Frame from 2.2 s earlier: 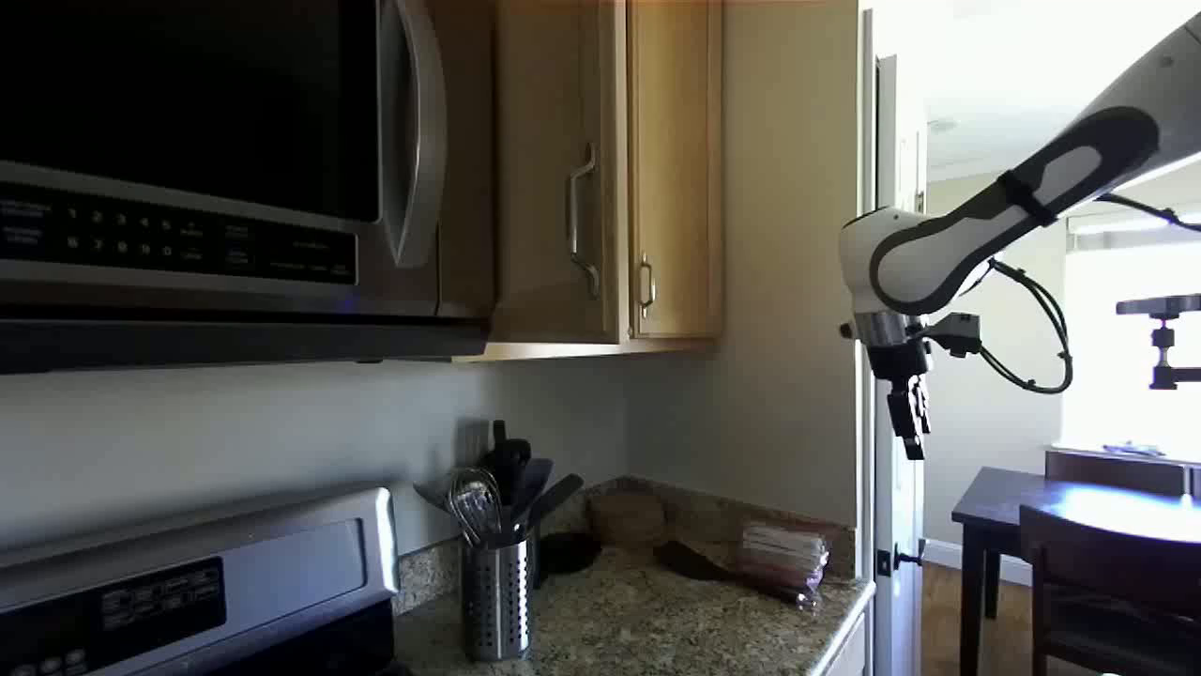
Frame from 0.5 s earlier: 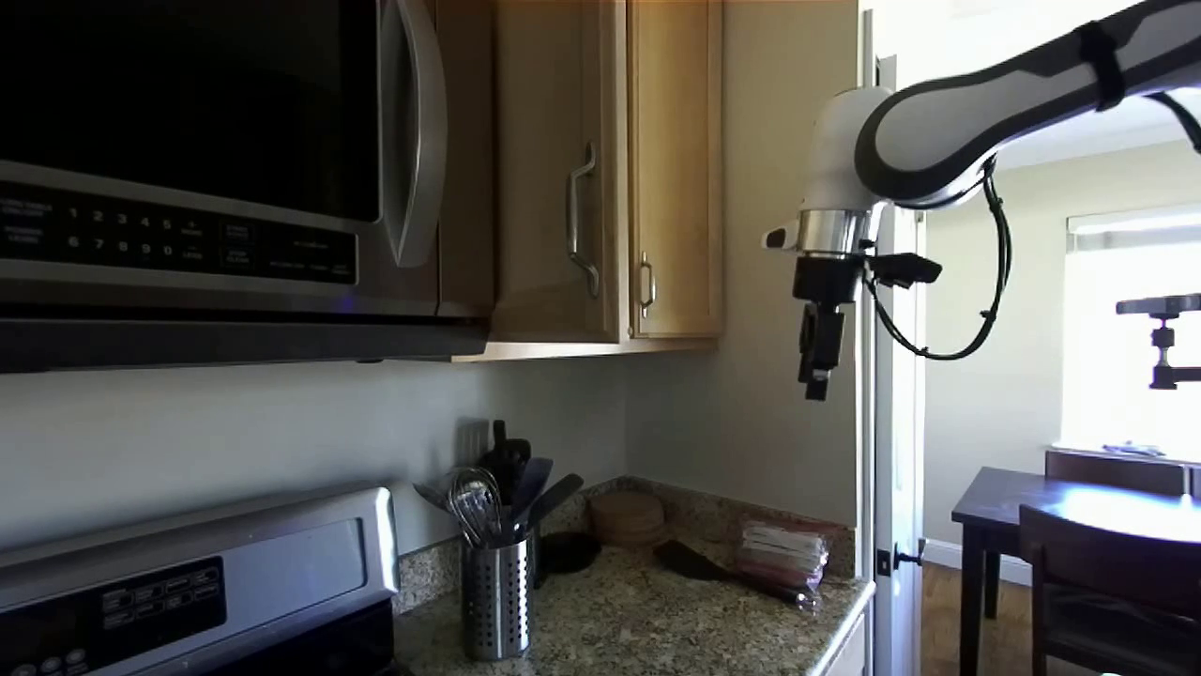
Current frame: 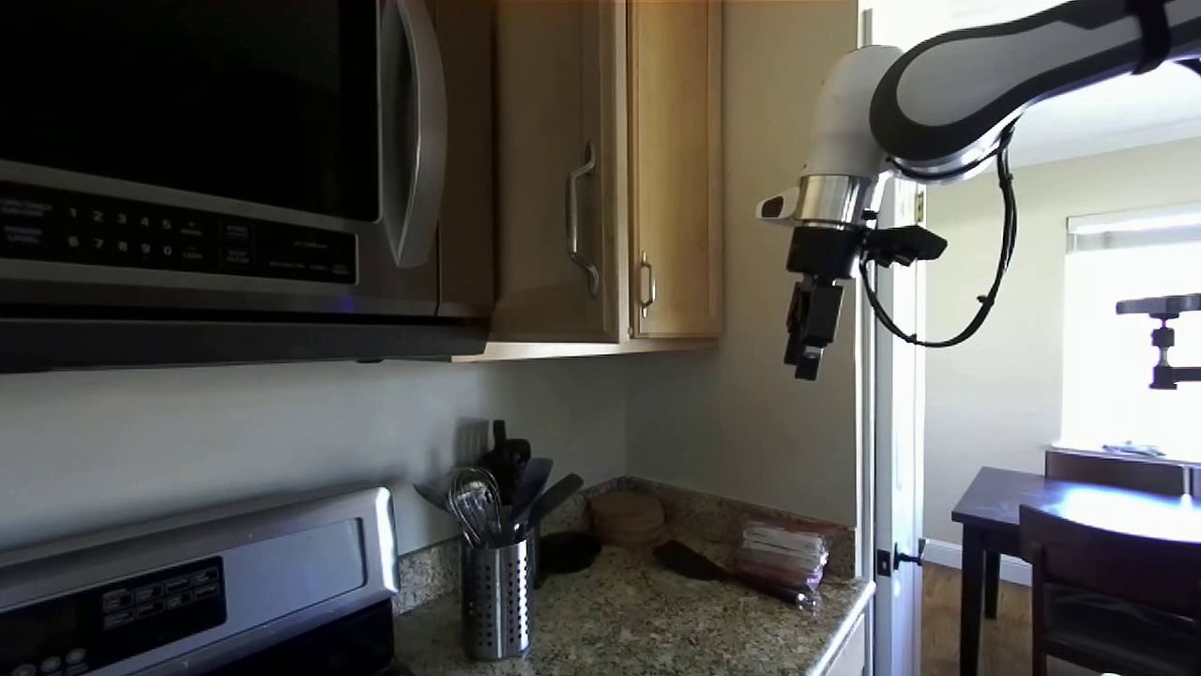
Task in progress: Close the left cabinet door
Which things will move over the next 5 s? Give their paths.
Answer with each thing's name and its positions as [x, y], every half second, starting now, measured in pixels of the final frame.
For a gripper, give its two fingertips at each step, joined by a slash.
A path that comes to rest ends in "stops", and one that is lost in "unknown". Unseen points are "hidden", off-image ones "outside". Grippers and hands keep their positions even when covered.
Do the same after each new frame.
wooden cabinet door: [559, 169] [559, 169] [559, 169] [559, 169] [560, 169] [562, 169] [563, 169] [585, 169] [614, 169] stops
gripper: [792, 363]/[803, 377] [763, 360]/[773, 365] [697, 301]/[705, 285] [660, 223]/[675, 182] [608, 180]/[597, 128] [599, 177]/[572, 138] [609, 171]/[576, 139] [655, 177]/[625, 158] [728, 199]/[697, 200] [726, 251]/[693, 261] [729, 279]/[707, 288]

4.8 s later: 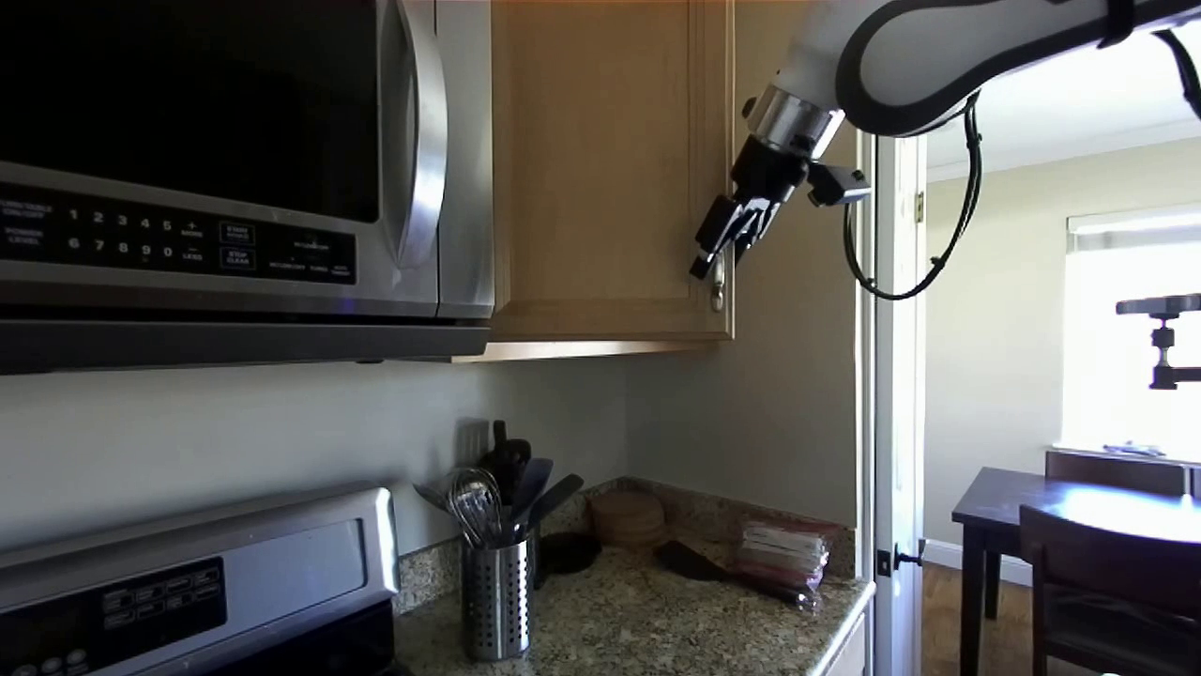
wooden cabinet door: [612, 169] [613, 169] [612, 169] [612, 169] [613, 169] [606, 169] [599, 169] [595, 169] [593, 169] stops
gripper: [726, 265]/[697, 275] [736, 288]/[728, 293] [735, 282]/[734, 285] [727, 280]/[726, 282] [733, 286]/[731, 287] [723, 294]/[719, 297] [721, 294]/[712, 303] [726, 290]/[716, 305] [725, 298]/[723, 304] [748, 342]/[745, 340] [773, 394]/[766, 396]

